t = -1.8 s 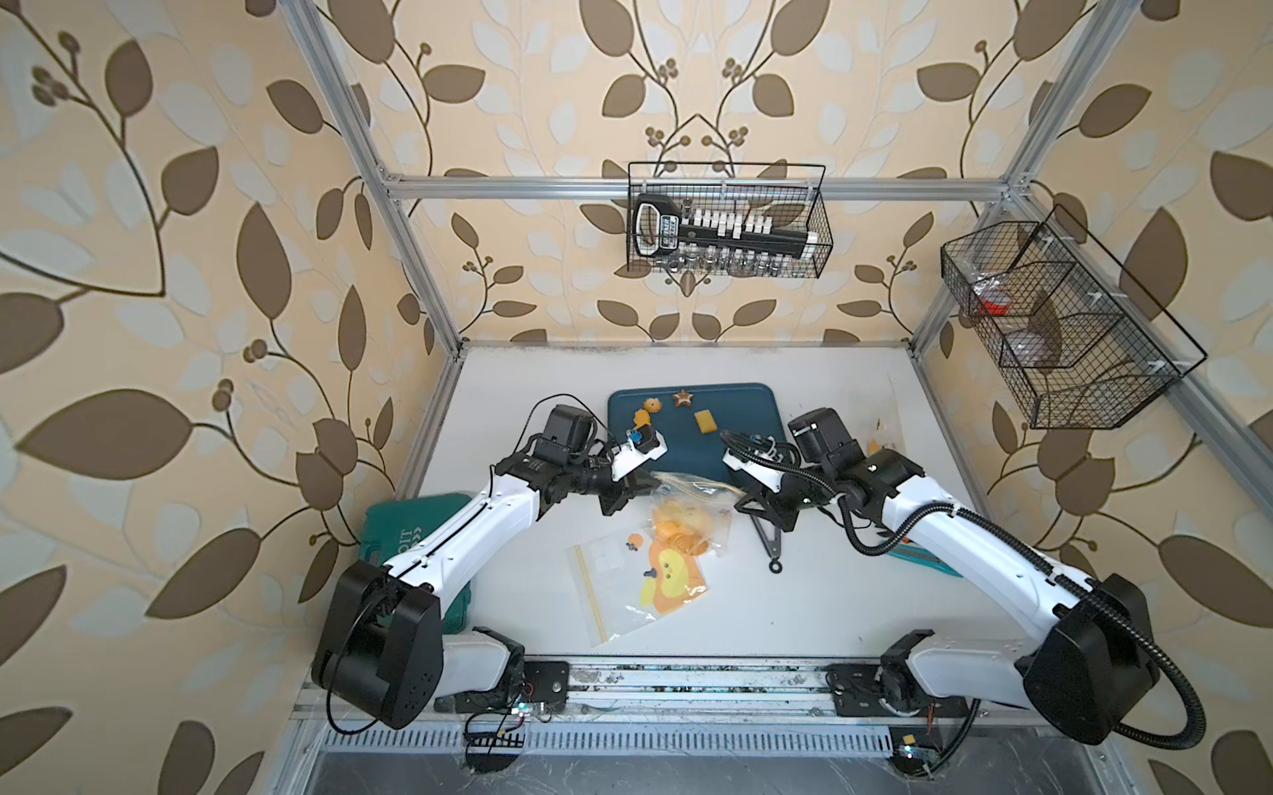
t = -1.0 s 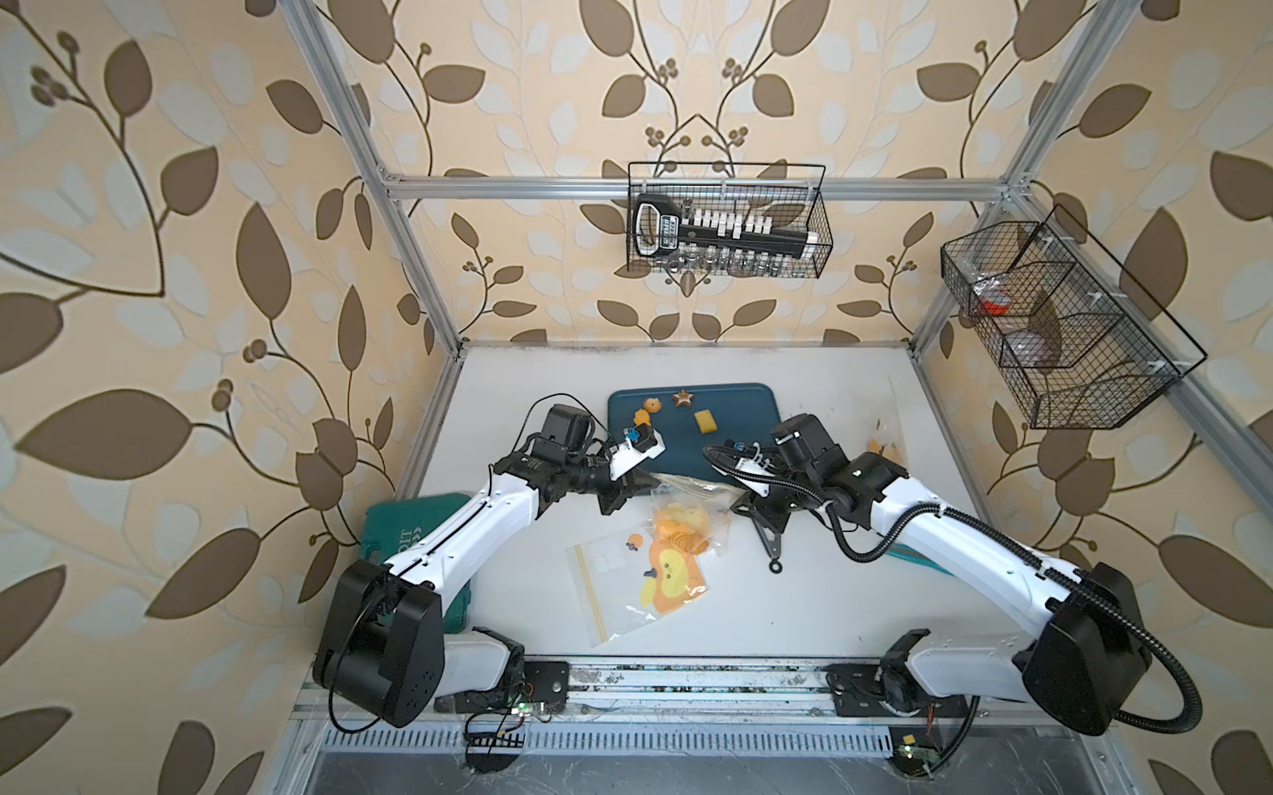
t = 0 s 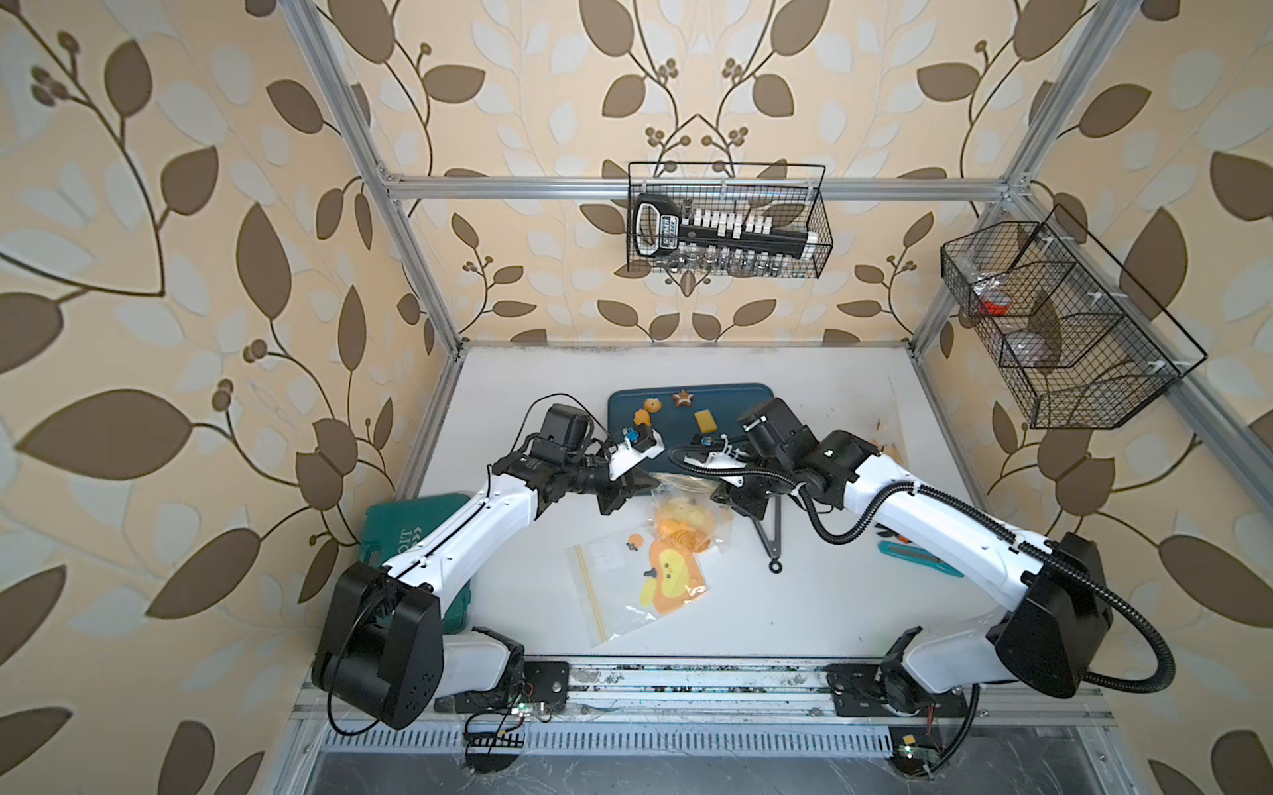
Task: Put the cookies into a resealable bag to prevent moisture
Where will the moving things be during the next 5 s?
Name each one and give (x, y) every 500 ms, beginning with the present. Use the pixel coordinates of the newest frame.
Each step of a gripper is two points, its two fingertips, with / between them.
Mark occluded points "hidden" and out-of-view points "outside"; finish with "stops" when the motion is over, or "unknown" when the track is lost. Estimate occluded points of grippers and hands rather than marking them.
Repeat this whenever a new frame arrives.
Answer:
robot's right gripper: (712, 499)/(716, 487) (698, 491)/(700, 485) (690, 489)/(691, 483) (681, 485)/(681, 484) (671, 489)/(673, 479) (667, 484)/(668, 481) (686, 491)/(688, 478) (712, 481)/(713, 478) (724, 470)/(725, 469) stops

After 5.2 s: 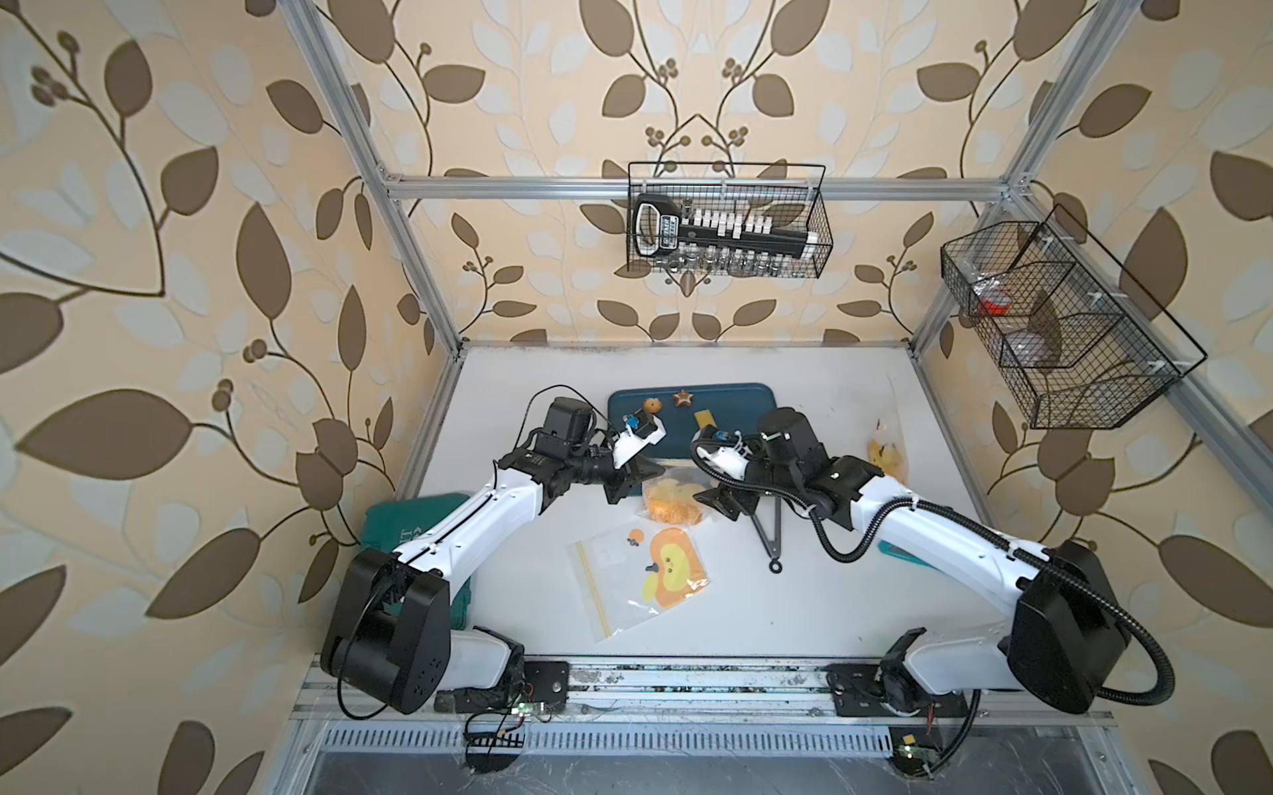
clear resealable bag filled with cookies: (676, 495) (682, 491) (782, 460) (861, 438) stops
clear resealable bag with yellow duck print: (642, 572) (642, 572) (642, 572) (642, 572) (642, 572) (642, 572) (642, 572) (642, 572) (644, 570) (660, 566) (676, 566)
robot's left gripper: (663, 470)/(664, 471) (652, 452)/(662, 468) (593, 430)/(638, 427) (607, 455)/(649, 442) (566, 487)/(614, 471) (553, 543)/(603, 529) (558, 584)/(574, 578) (562, 596)/(569, 593) (574, 596)/(580, 593) (595, 584)/(607, 578) (618, 574)/(631, 567)
robot's right gripper: (697, 496)/(713, 458) (692, 464)/(693, 463) (784, 398)/(785, 397) (864, 399)/(865, 399) (834, 390)/(879, 389) (686, 501)/(713, 489) (687, 541)/(701, 538) (689, 546)/(701, 545) (691, 544)/(702, 544) (700, 547)/(710, 547) (704, 548)/(712, 549)

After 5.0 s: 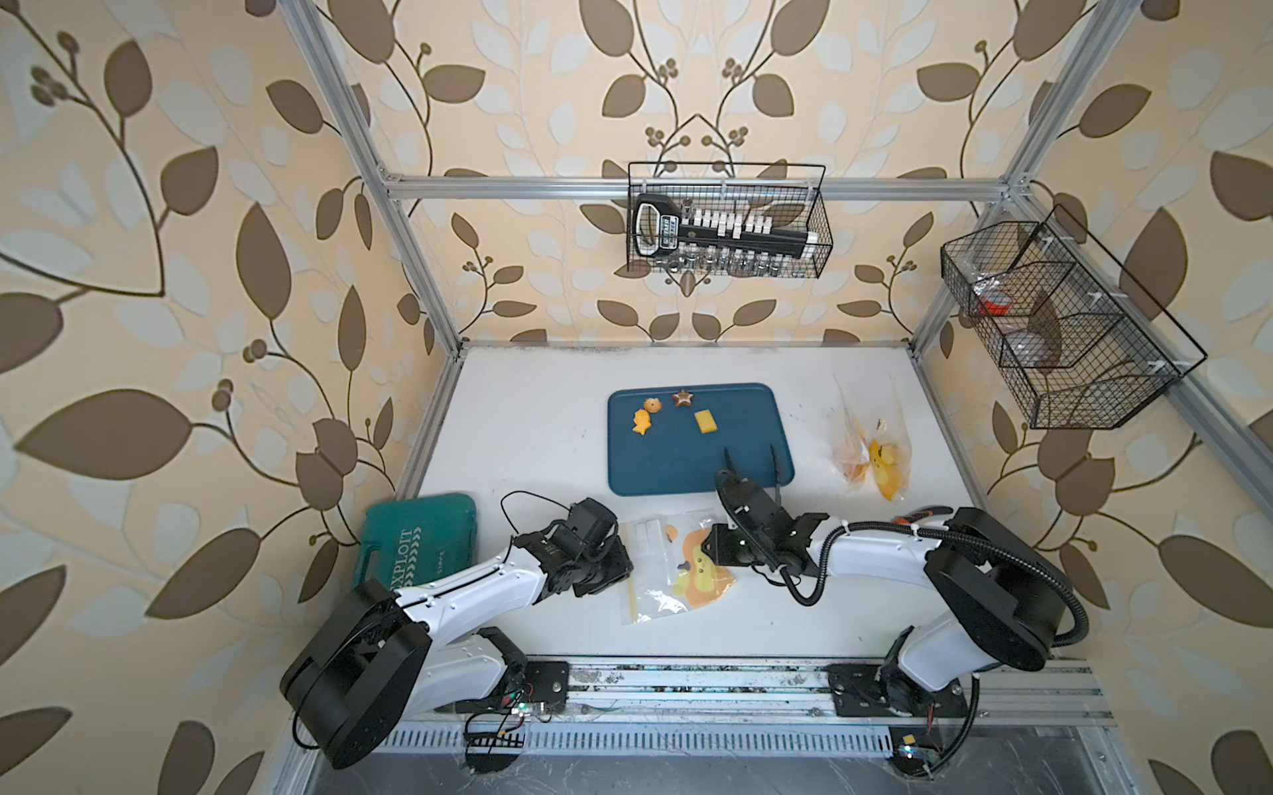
clear resealable bag with yellow duck print: (676, 566) (680, 568) (677, 569) (673, 572) (683, 566) (694, 566) (692, 566) (692, 566) (697, 565) (698, 515) (712, 463)
robot's left gripper: (618, 574)/(631, 567) (625, 574)/(635, 569) (630, 572)/(640, 567) (628, 571)/(641, 565) (608, 568)/(633, 557) (602, 575)/(624, 566) (618, 573)/(631, 568) (636, 569)/(652, 562) (648, 566)/(663, 560) (637, 547)/(654, 541) (619, 483)/(653, 481)
robot's right gripper: (704, 548)/(712, 549) (694, 552)/(716, 553) (661, 562)/(694, 557) (672, 554)/(684, 553) (692, 549)/(693, 549) (700, 550)/(701, 550) (696, 553)/(696, 552) (695, 553)/(696, 553) (697, 551)/(697, 551) (699, 513)/(700, 513) (730, 437)/(731, 436)

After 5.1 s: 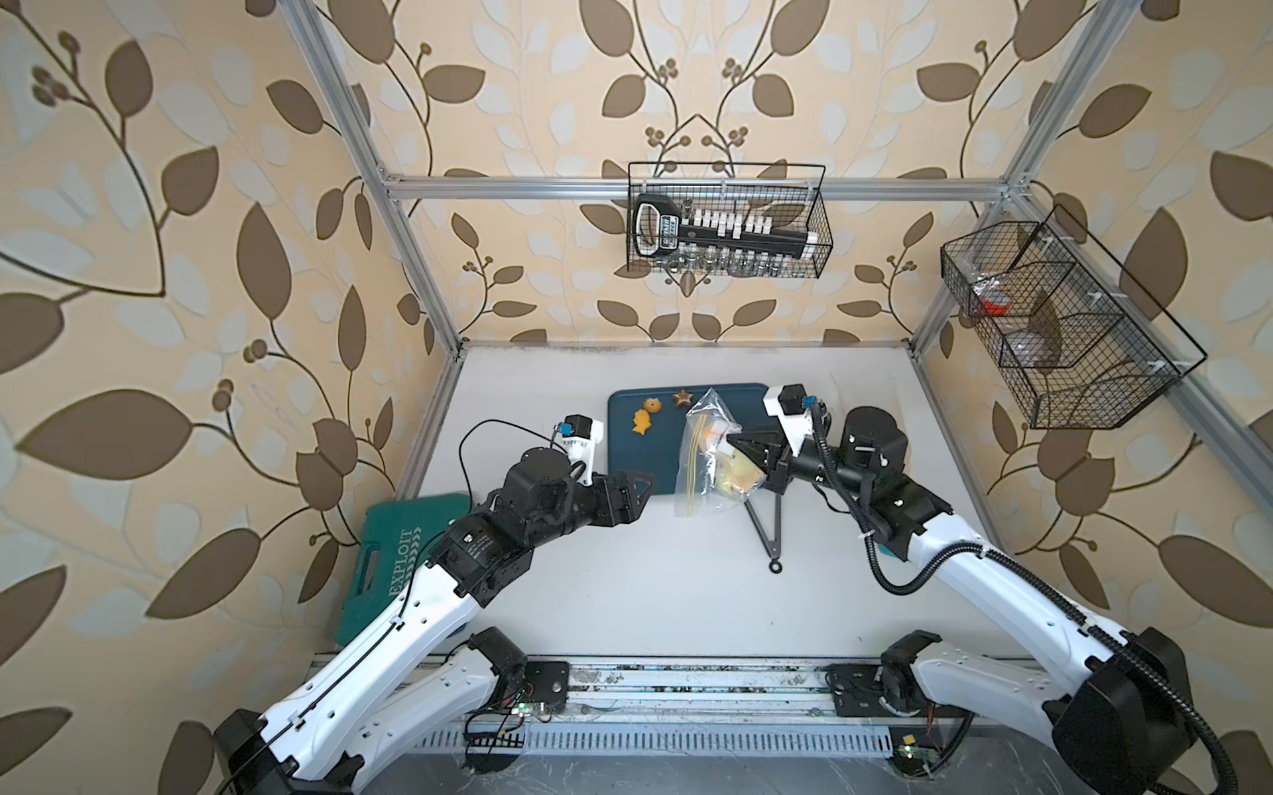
clear resealable bag with yellow duck print: (716, 453) (724, 459) (724, 458) (724, 457) (722, 456) (717, 452) (712, 449) (694, 451) (585, 423) (557, 487) (579, 478)
robot's left gripper: (619, 481)/(655, 481) (647, 465)/(677, 476) (664, 468)/(687, 482) (674, 474)/(692, 486) (678, 468)/(694, 478) (682, 464)/(697, 471) (689, 466)/(698, 469) (671, 471)/(672, 472) (546, 428)/(547, 427) (577, 476)/(578, 476) (614, 467)/(615, 466)
robot's right gripper: (728, 436)/(729, 436) (731, 435)/(731, 434) (730, 433)/(730, 432) (730, 431)/(730, 430) (728, 432)/(728, 431) (725, 425)/(725, 424) (723, 422)/(723, 422) (728, 428)/(747, 410) (753, 429)/(792, 431) (742, 511)/(789, 510) (745, 520)/(784, 519)

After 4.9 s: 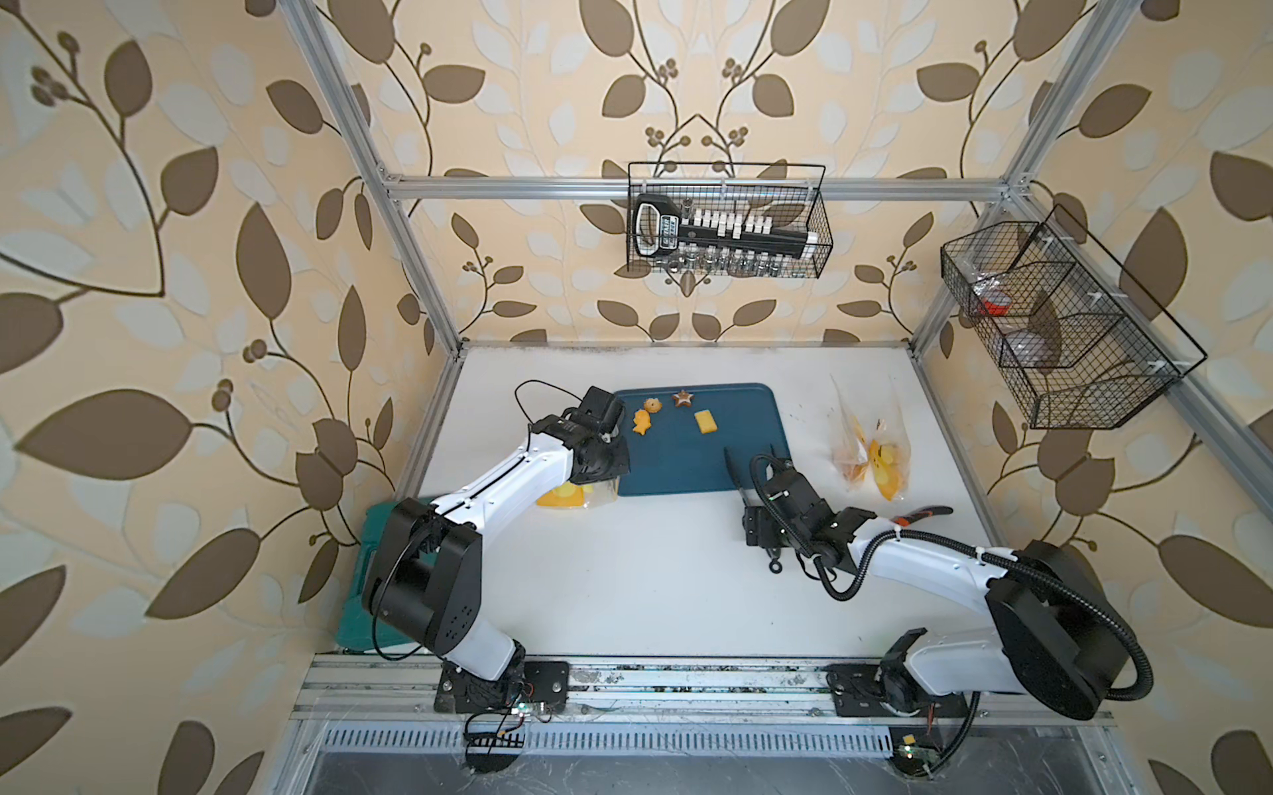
black tongs: (760, 507) (760, 507) (752, 505) (754, 505) (752, 491) (738, 457) (732, 447) (729, 444) (727, 443) (702, 456) (682, 468)
square yellow cookie: (706, 421) (706, 421) (706, 421) (706, 421) (706, 421) (706, 421) (706, 421) (706, 421) (705, 419) (667, 426) (645, 440)
robot's right gripper: (745, 521)/(786, 520) (747, 513)/(781, 514) (740, 519)/(773, 515) (741, 513)/(772, 511) (741, 504)/(763, 500) (727, 465)/(750, 459) (715, 455)/(740, 447) (717, 453)/(737, 448) (726, 455)/(739, 451) (689, 467)/(702, 461) (674, 481)/(685, 475)

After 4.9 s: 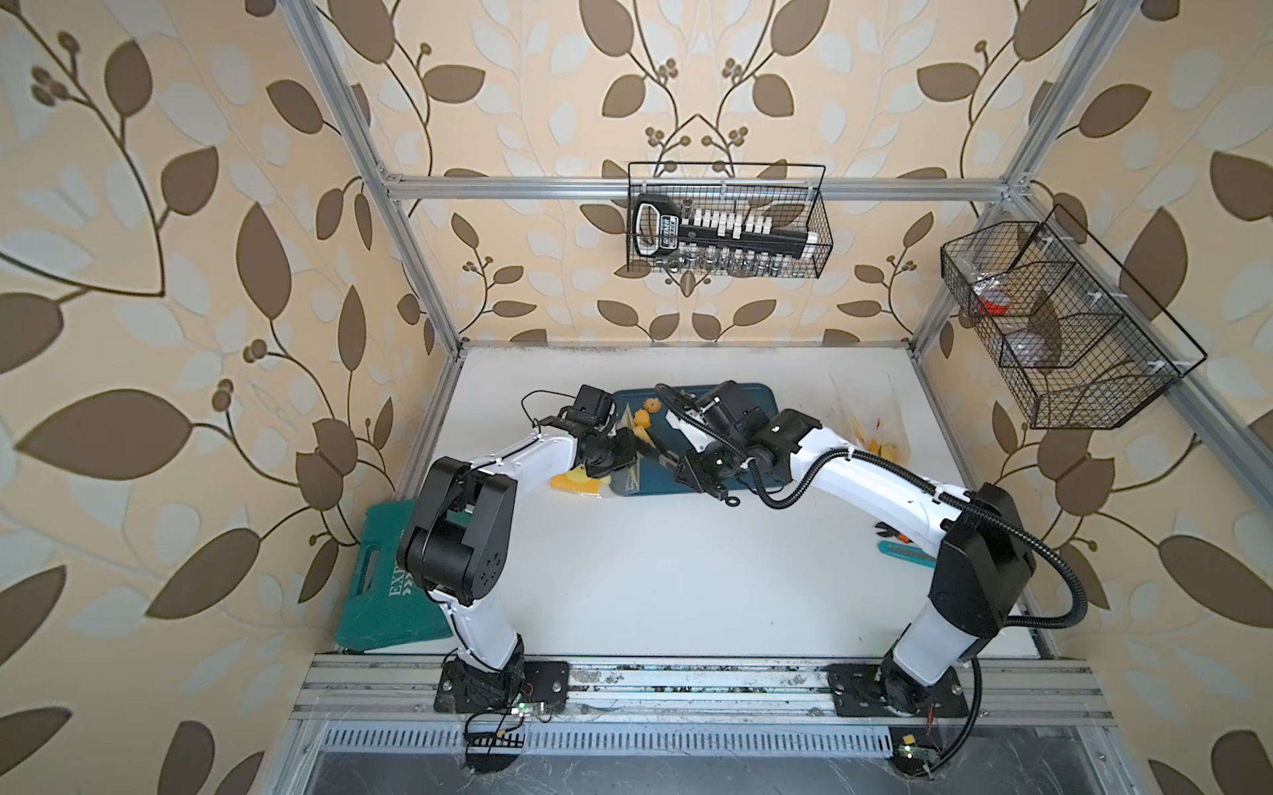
black tongs: (682, 467) (684, 473) (672, 467) (667, 464) (665, 459) (673, 455) (686, 447) (707, 442) (715, 436) (708, 429) (704, 425)
square yellow cookie: (642, 437) (658, 459) (648, 451) (646, 451) hidden hidden (642, 440) (637, 452) stops
robot's right gripper: (675, 477)/(686, 471) (687, 494)/(696, 487) (683, 487)/(691, 478) (679, 481)/(686, 471) (671, 474)/(677, 464) (670, 472)/(676, 465) (675, 466)/(690, 449) (694, 458)/(708, 447) (708, 449)/(731, 441) (693, 430)/(718, 424) (701, 438)/(716, 434)

